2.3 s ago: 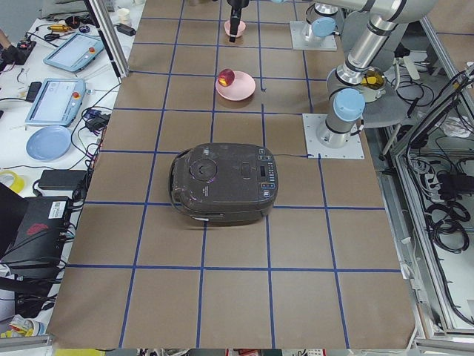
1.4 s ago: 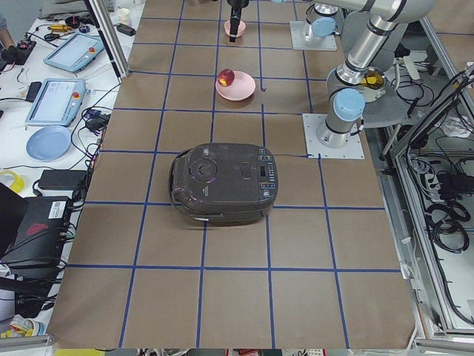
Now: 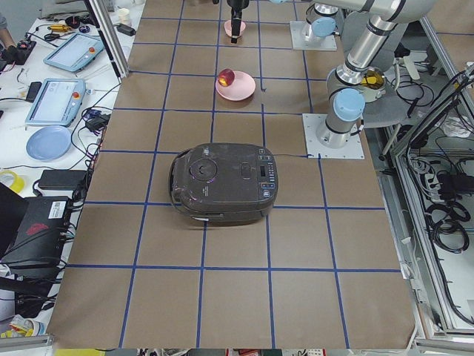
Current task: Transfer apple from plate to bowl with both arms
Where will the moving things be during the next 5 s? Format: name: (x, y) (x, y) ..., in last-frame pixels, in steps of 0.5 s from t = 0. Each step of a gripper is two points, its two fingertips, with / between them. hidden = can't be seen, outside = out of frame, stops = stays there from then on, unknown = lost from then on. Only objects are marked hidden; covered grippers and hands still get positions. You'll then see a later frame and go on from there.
robot's left gripper: (234, 44)/(233, 30) (234, 44)/(233, 30) (234, 44)/(234, 30) (233, 44)/(233, 30) (232, 45)/(232, 31) (224, 53)/(223, 39) (224, 64)/(223, 51) (225, 76)/(226, 64) (224, 77)/(231, 67) (223, 81)/(233, 72) (224, 83)/(232, 75)
robot's right gripper: outside outside outside (230, 8)/outside (233, 16)/(234, 7) (236, 25)/(237, 17) (237, 30)/(238, 24) (237, 30)/(237, 29) (233, 24)/(234, 23) (231, 29)/(231, 28) (232, 39)/(232, 38)

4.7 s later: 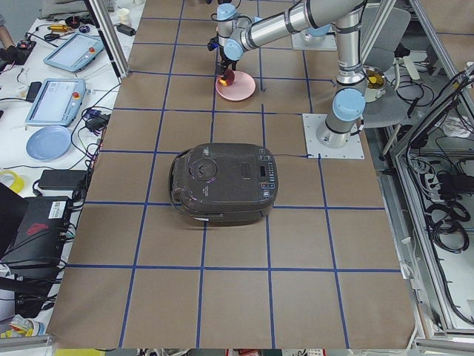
red apple: (226, 77) (224, 76) (220, 71) (220, 65) (219, 60) (223, 56) (228, 52) (232, 48) (232, 50) stops
robot's left gripper: (223, 82)/(233, 73) (223, 82)/(231, 75) (216, 76)/(223, 69) (218, 68)/(220, 60) (222, 65)/(221, 57) (229, 54)/(227, 45) (234, 49)/(231, 41) (235, 53)/(233, 45) (236, 56)/(234, 48) (236, 58)/(234, 50) (231, 53)/(230, 43)
robot's right gripper: (231, 32)/(231, 31) (232, 41)/(232, 41) (233, 50)/(234, 49) (236, 53)/(237, 51) (233, 48)/(235, 44) (223, 26)/(227, 18) (221, 13)/(225, 4) (223, 10)/(227, 1) (223, 9)/outside (221, 5)/outside (219, 1)/outside

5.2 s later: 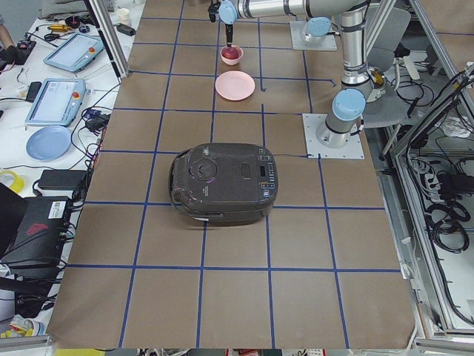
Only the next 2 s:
robot's left gripper: (229, 48)/(228, 37) (236, 32)/(237, 19) (240, 30)/(240, 16) (226, 41)/(227, 26) (218, 45)/(219, 29)

